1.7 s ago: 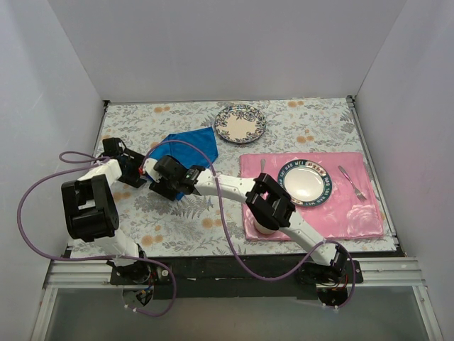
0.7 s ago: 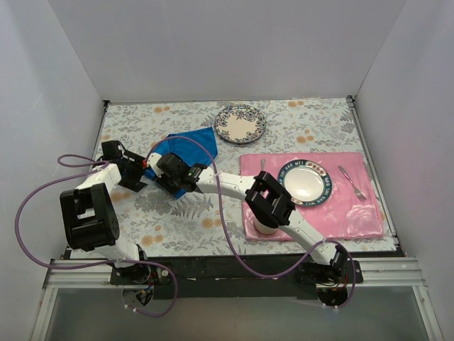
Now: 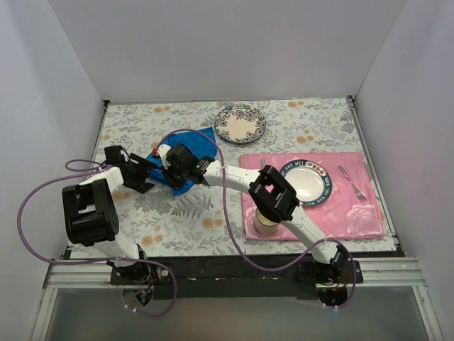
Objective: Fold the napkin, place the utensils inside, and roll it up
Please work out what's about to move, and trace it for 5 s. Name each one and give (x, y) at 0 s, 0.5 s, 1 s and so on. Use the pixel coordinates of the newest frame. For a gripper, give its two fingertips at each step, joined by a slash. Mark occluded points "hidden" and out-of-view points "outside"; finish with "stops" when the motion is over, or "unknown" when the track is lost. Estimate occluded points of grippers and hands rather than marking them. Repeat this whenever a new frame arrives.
blue cloth napkin: (185, 158) (189, 159) (189, 160) (191, 161) (186, 163) (187, 162) (189, 161) (192, 160) (193, 160) (194, 160) (197, 160)
robot's left gripper: (155, 184)/(160, 169) (161, 176)/(165, 168) (163, 175)/(163, 175) (163, 177)/(163, 177) (163, 185)/(163, 185) (163, 187)/(163, 187) (153, 183)/(159, 173) (160, 185)/(164, 179) (174, 179)/(174, 179) (178, 178)/(178, 178) (179, 174)/(179, 174)
robot's right gripper: (170, 183)/(172, 181) (174, 182)/(175, 181) (173, 185)/(178, 180) (170, 193)/(180, 180) (167, 195)/(176, 179) (167, 188)/(170, 182) (172, 181)/(172, 181) (181, 177)/(181, 177) stops

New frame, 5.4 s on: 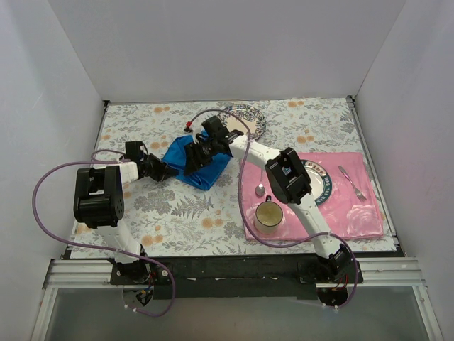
robot's left gripper: (179, 171)/(179, 171) (179, 168)/(179, 168) (179, 167)/(179, 167) (175, 158)/(175, 158) (173, 162)/(173, 162) (176, 168)/(176, 168) (176, 166)/(176, 166) (176, 167)/(176, 167) (175, 170)/(175, 170) (171, 164)/(173, 161) (174, 158)/(175, 157)
robot's right gripper: (184, 174)/(192, 169) (191, 184)/(200, 173) (201, 180)/(207, 173) (203, 177)/(206, 175) (203, 177)/(206, 174) (198, 176)/(206, 167) (185, 179)/(192, 166) (188, 159)/(194, 154) (185, 167)/(188, 165) stops

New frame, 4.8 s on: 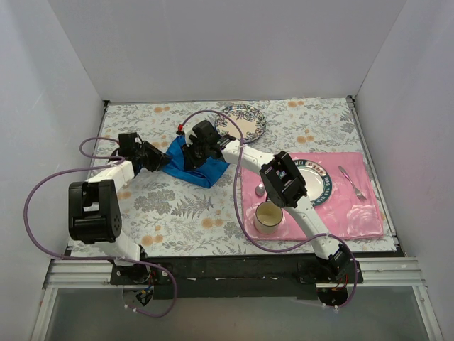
robot's left gripper: (171, 160)/(172, 158) (175, 160)/(175, 159) (169, 147)/(170, 146) (182, 168)/(182, 168) (182, 172)/(182, 172) (185, 176)/(185, 176) (186, 172)/(186, 172) (187, 170)/(187, 170) (187, 170)/(187, 170) (187, 170)/(187, 170) (175, 165)/(177, 161)
robot's right gripper: (185, 167)/(188, 165) (185, 167)/(188, 165) (186, 167)/(188, 165) (185, 166)/(188, 164) (186, 166)/(188, 164) (186, 166)/(189, 163) (192, 166)/(198, 161) (185, 180)/(189, 167) (189, 187)/(194, 176) (190, 185)/(194, 174) (190, 179)/(192, 175)

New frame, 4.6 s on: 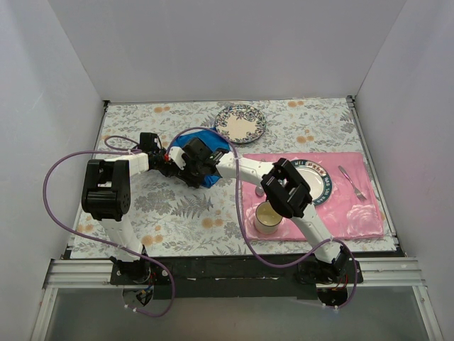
robot's left gripper: (187, 170)/(187, 170) (169, 164)/(172, 158) (171, 186)/(175, 175) (182, 182)/(185, 172) (174, 182)/(178, 174) (172, 181)/(175, 175) (172, 179)/(172, 179) (173, 179)/(173, 179) (173, 179)/(174, 178) (157, 196)/(168, 181) (164, 196)/(174, 176)
robot's right gripper: (190, 184)/(194, 175) (191, 178)/(192, 176) (188, 178)/(190, 176) (189, 180)/(190, 179) (189, 180)/(190, 180) (189, 180)/(190, 180) (187, 181)/(188, 181) (185, 185)/(188, 181) (184, 188)/(188, 180) (185, 181)/(185, 181) (185, 186)/(185, 185)

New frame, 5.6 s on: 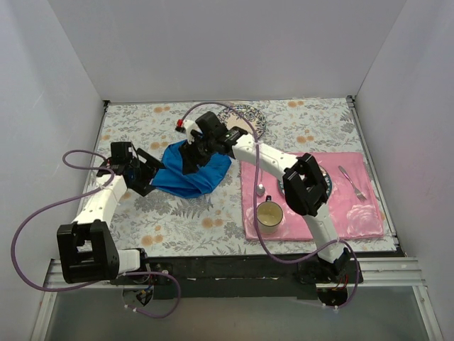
robot's left gripper: (157, 186)/(166, 169) (167, 205)/(172, 195) (160, 204)/(165, 193) (157, 203)/(161, 192) (159, 185)/(164, 172) (167, 177)/(171, 169) (171, 177)/(172, 177) (167, 181)/(168, 181) (153, 182)/(165, 166) (148, 209)/(155, 191) (158, 205)/(164, 187)
robot's right gripper: (183, 173)/(191, 164) (181, 175)/(187, 170) (176, 189)/(180, 181) (180, 187)/(181, 184) (180, 180)/(186, 171) (202, 177)/(209, 170) (202, 177)/(209, 171) (196, 182)/(204, 172) (185, 200)/(190, 182) (183, 194)/(187, 183) (185, 185)/(185, 185)

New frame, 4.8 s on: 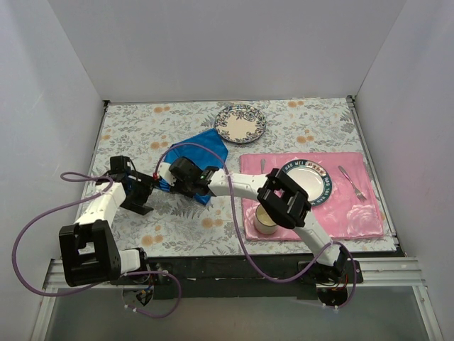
blue cloth napkin: (194, 167) (199, 163) stops
robot's left gripper: (154, 207)/(161, 189) (163, 200)/(169, 186) (180, 185)/(185, 175) (182, 174)/(185, 167) (182, 171)/(185, 164) (182, 171)/(185, 164) (181, 172)/(184, 165) (189, 172)/(193, 165) (191, 170)/(195, 163) stops
robot's right gripper: (185, 188)/(185, 188) (190, 173)/(190, 173) (194, 177)/(194, 176) (193, 177)/(196, 174) (202, 174)/(211, 163) (207, 194)/(215, 178) (203, 179)/(210, 170) (209, 175)/(210, 174) (207, 178)/(212, 172) (194, 185)/(201, 168) (197, 187)/(202, 173)

